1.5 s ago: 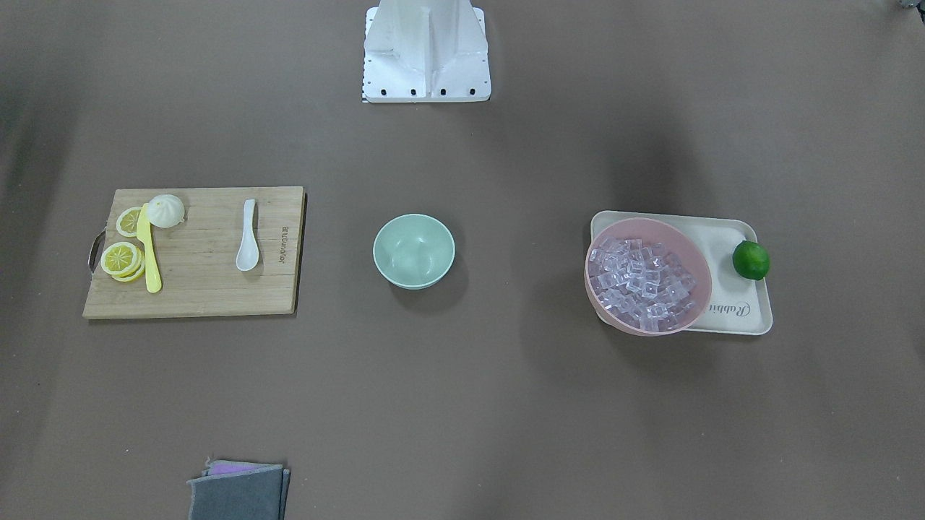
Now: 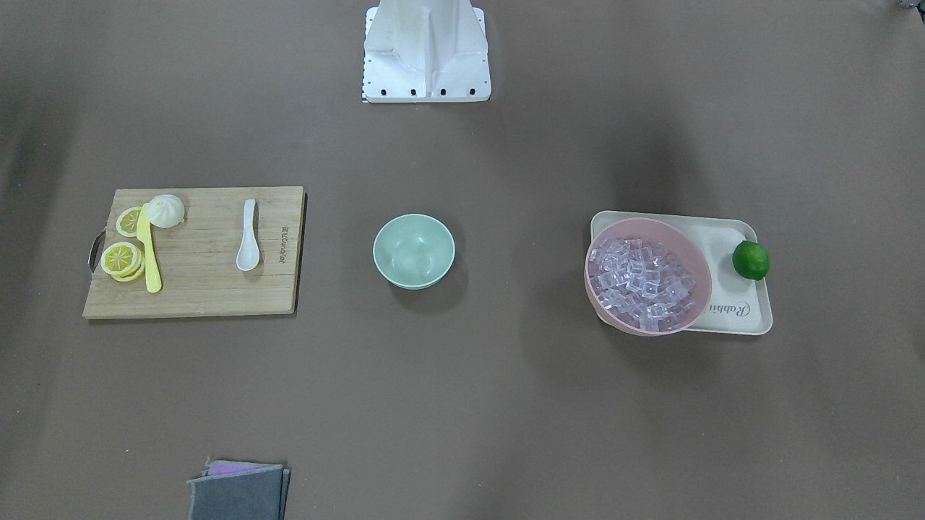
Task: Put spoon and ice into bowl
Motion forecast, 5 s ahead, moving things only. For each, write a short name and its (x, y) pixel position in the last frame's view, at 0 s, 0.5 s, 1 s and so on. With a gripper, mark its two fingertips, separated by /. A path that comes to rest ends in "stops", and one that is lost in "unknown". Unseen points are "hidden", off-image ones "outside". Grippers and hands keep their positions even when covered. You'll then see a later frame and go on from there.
robot's left gripper: outside outside outside outside outside outside outside/(893, 226) (852, 259)/(795, 243) (790, 270)/(734, 262) (731, 276)/(676, 276) (709, 276)/(655, 280)

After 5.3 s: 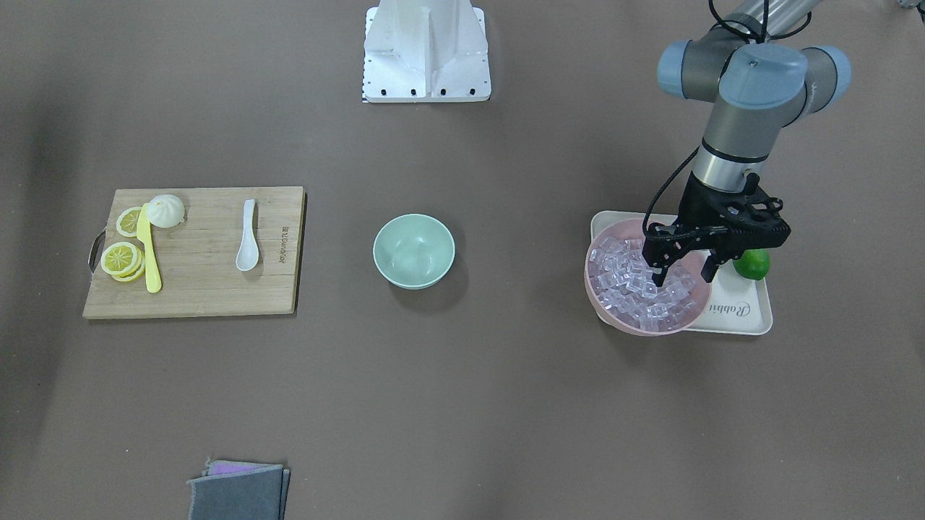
robot's left gripper: (706, 277)/(655, 281) (699, 282)/(662, 286) (698, 281)/(661, 286) (699, 280)/(664, 286) (694, 283)/(665, 287) (692, 284)/(663, 287) (693, 285)/(664, 289) (692, 288)/(663, 292) (690, 290)/(666, 293) (686, 290)/(669, 293) (690, 276)/(671, 278)
robot's right gripper: outside outside outside outside outside outside outside outside outside (0, 195)/outside (16, 199)/outside

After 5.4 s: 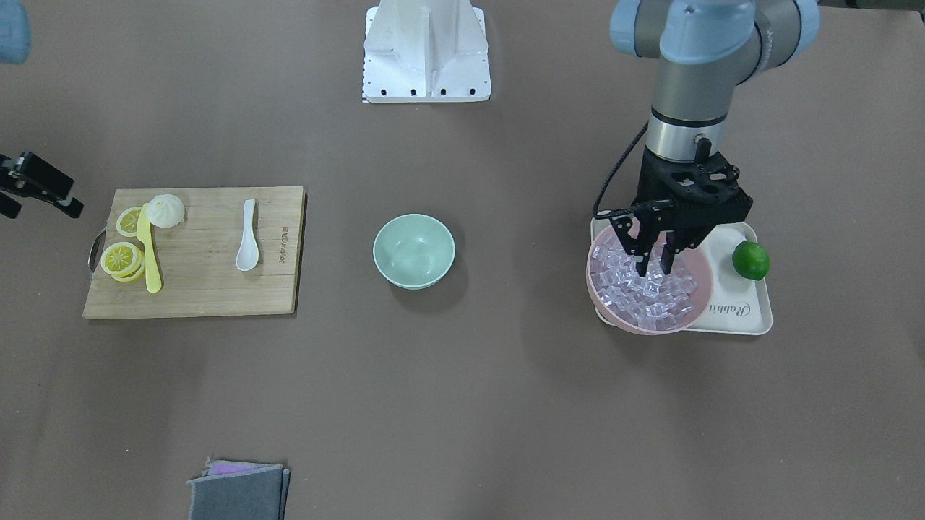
white ceramic spoon: (247, 240) (247, 240) (247, 240) (248, 240) (250, 240) (252, 241) (257, 243) (271, 252) (292, 253) (319, 246) (357, 240)
clear ice cube: (655, 270) (596, 265) (537, 260) (490, 255) (482, 255) (475, 254) (465, 250) (444, 232) (431, 229) (426, 242) (423, 248)
robot's left gripper: (658, 270)/(638, 272) (563, 255)/(543, 257) (510, 255)/(492, 257) (498, 258)/(480, 259) (491, 258)/(473, 259) (487, 256)/(469, 257) (470, 252)/(453, 253) (444, 230)/(427, 230) (438, 228)/(420, 227) (472, 240)/(418, 236) (607, 270)/(546, 259)
robot's right gripper: (100, 215)/(45, 214) (187, 216)/(133, 216) (253, 217)/(203, 221) (266, 224)/(221, 228) (267, 227)/(234, 231) (260, 229)/(250, 230) (272, 232)/(263, 233) (289, 241)/(279, 243) (307, 242)/(297, 243) (330, 233)/(320, 234) (368, 226)/(358, 227)

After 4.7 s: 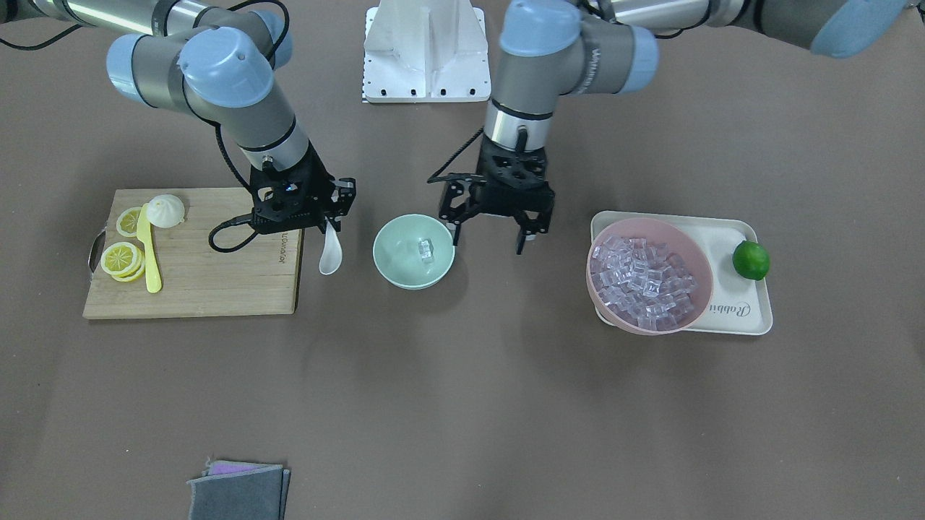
white ceramic spoon: (331, 243) (379, 237) (397, 241) (410, 245) stops
robot's left gripper: (516, 252)/(459, 244) (700, 286)/(635, 273) (852, 302)/(774, 288) (866, 301)/(790, 285) (883, 307)/(809, 290) outside/(867, 265) outside/(906, 221) outside outside outside outside
robot's right gripper: (345, 229)/(335, 230) (386, 225)/(377, 227) (416, 222)/(407, 224) (429, 220)/(391, 227) (334, 230)/(275, 245) (177, 260)/(112, 285) (56, 274)/outside outside outside stops

